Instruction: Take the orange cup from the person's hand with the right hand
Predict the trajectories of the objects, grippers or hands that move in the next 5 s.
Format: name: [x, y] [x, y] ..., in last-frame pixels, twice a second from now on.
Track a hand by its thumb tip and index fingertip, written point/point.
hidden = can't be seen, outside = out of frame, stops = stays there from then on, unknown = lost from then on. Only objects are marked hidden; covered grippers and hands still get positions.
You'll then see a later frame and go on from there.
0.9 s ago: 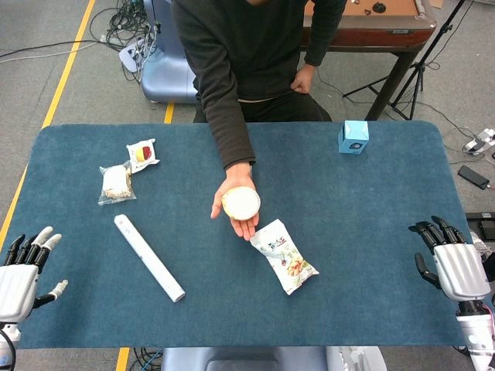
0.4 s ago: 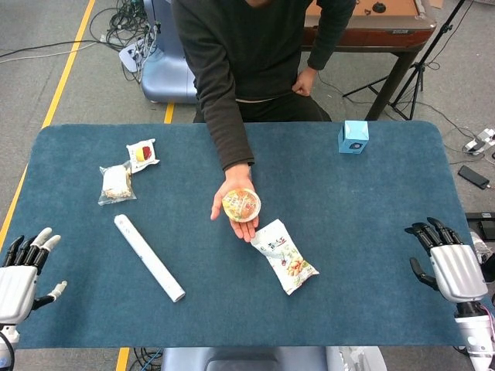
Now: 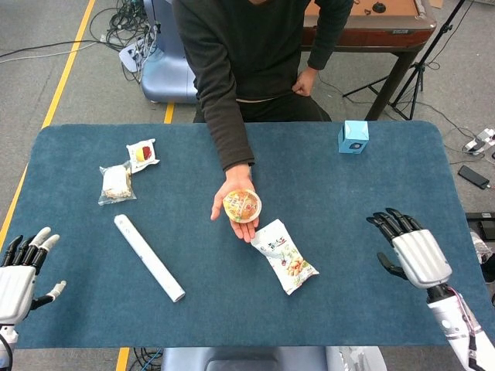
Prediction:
orange cup: [242, 206] [241, 206] [241, 206] [239, 206] [238, 205] [264, 195] [303, 196] [305, 203] [304, 208] stops
left robot hand: [64, 283]/[58, 236] [61, 284]/[53, 238] [58, 286]/[50, 240] [55, 287]/[46, 241] [51, 288]/[42, 242] [51, 288]/[42, 242] [55, 288]/[46, 242] [56, 288]/[47, 243] [54, 287]/[45, 241] [54, 286]/[45, 240] [56, 284]/[48, 238]
right robot hand: [379, 254]/[367, 219] [308, 240]/[281, 200] [266, 226]/[237, 191] [251, 227]/[221, 193] [244, 223]/[220, 195] [268, 213]/[248, 180] [306, 213]/[288, 181] [308, 220]/[291, 190] [308, 226]/[292, 195] [330, 231]/[315, 186] [384, 239]/[381, 189]

